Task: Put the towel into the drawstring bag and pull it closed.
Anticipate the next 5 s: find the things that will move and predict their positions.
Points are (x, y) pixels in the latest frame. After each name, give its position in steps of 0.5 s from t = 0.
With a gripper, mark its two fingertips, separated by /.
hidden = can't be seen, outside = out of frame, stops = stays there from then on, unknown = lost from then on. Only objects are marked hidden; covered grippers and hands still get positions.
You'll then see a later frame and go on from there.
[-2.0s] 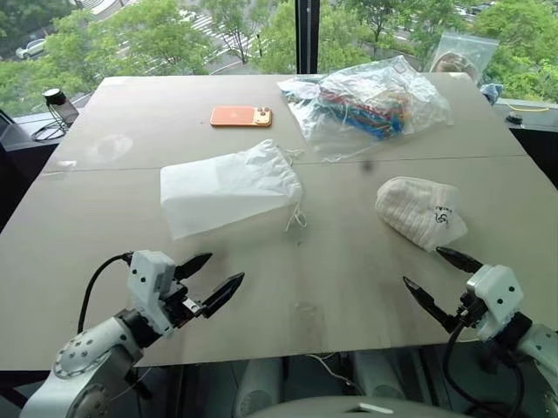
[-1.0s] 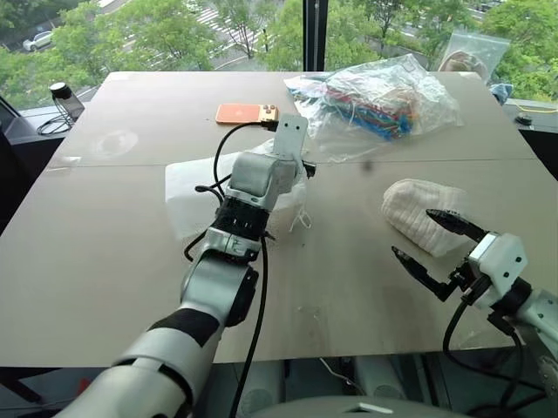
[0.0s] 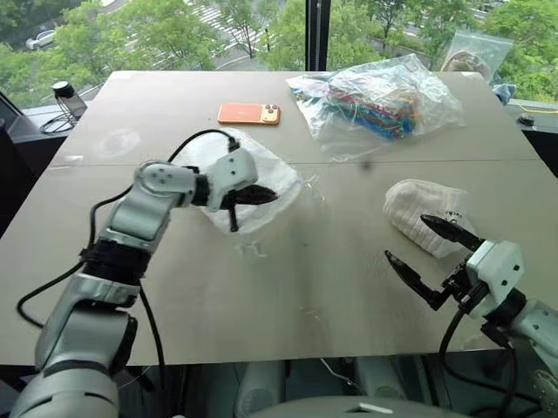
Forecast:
white drawstring bag: (239, 179) (223, 184) (222, 185) (220, 187) (219, 187) (218, 187) (209, 175) (201, 162) (237, 172) (270, 174) (268, 176)
left gripper: (277, 195)/(278, 198) (250, 192)/(264, 221) (235, 200)/(255, 229) (238, 212)/(261, 239) (240, 209)/(263, 235) (240, 204)/(262, 228) (231, 198)/(245, 212) (223, 192)/(227, 195) (244, 188)/(245, 191) (284, 192)/(285, 194) (284, 192)/(284, 195)
right gripper: (385, 251)/(420, 216) (367, 268)/(398, 232) (364, 275)/(391, 237) (366, 277)/(390, 235) (366, 277)/(390, 235) (366, 277)/(390, 235) (364, 273)/(388, 233) (362, 269)/(387, 232) (365, 264)/(392, 232) (425, 206)/(454, 196) (420, 219)/(432, 213)

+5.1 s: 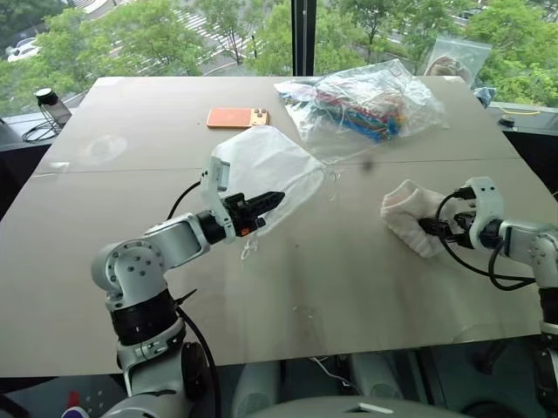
white drawstring bag: (268, 176) (293, 170) (316, 169) (303, 138) (286, 109) (280, 119) (283, 150) (282, 158) (286, 163) (287, 173) (293, 177)
cream towel: (421, 218) (376, 216) (314, 212) (321, 206) (333, 179) (325, 174) (313, 178) (303, 173) (299, 172) (298, 185) (303, 187)
left gripper: (283, 192)/(284, 195) (301, 185)/(302, 188) (319, 188)/(320, 191) (314, 201)/(315, 203) (309, 200)/(310, 202) (314, 210)/(315, 212) (304, 222)/(305, 223) (307, 204)/(308, 206) (304, 181)/(305, 184) (297, 172)/(297, 175) (315, 180)/(315, 182)
right gripper: (418, 222)/(427, 216) (377, 223)/(382, 218) (317, 220)/(321, 215) (323, 207)/(327, 204) (335, 182)/(338, 179) (335, 175)/(342, 169) (326, 179)/(338, 169) (313, 187)/(330, 175) (310, 205)/(330, 194) (338, 220)/(355, 207) (325, 210)/(345, 203)

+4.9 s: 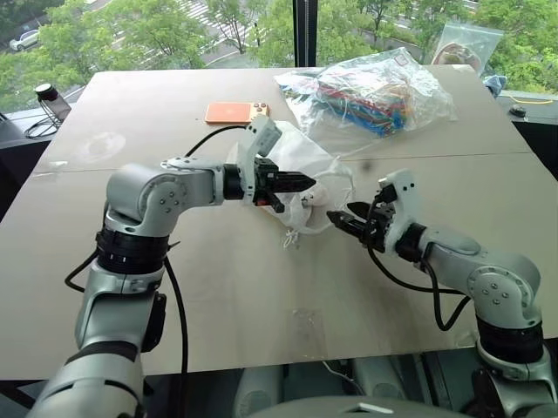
white drawstring bag: (293, 177) (293, 176) (292, 175) (292, 173) (299, 177) (306, 180) (311, 177) (315, 174) (317, 150) (320, 129) (326, 153)
cream towel: (303, 187) (303, 187) (303, 186) (303, 186) (306, 192) (308, 199) (313, 199) (316, 197) (319, 166) (324, 139) (327, 163)
left gripper: (316, 180)/(316, 183) (314, 178)/(314, 181) (313, 177)/(313, 179) (307, 179)/(308, 182) (281, 190)/(286, 196) (255, 202)/(265, 211) (258, 221)/(266, 230) (267, 213)/(269, 217) (216, 138)/(220, 141) (174, 80)/(179, 83) (192, 126)/(195, 129)
right gripper: (326, 212)/(346, 205) (322, 203)/(341, 197) (324, 202)/(342, 196) (333, 195)/(343, 190) (345, 201)/(351, 198) (357, 208)/(359, 205) (362, 206)/(364, 203) (366, 200)/(368, 198) (420, 159)/(422, 156) (474, 117)/(476, 114) (485, 134)/(488, 130)

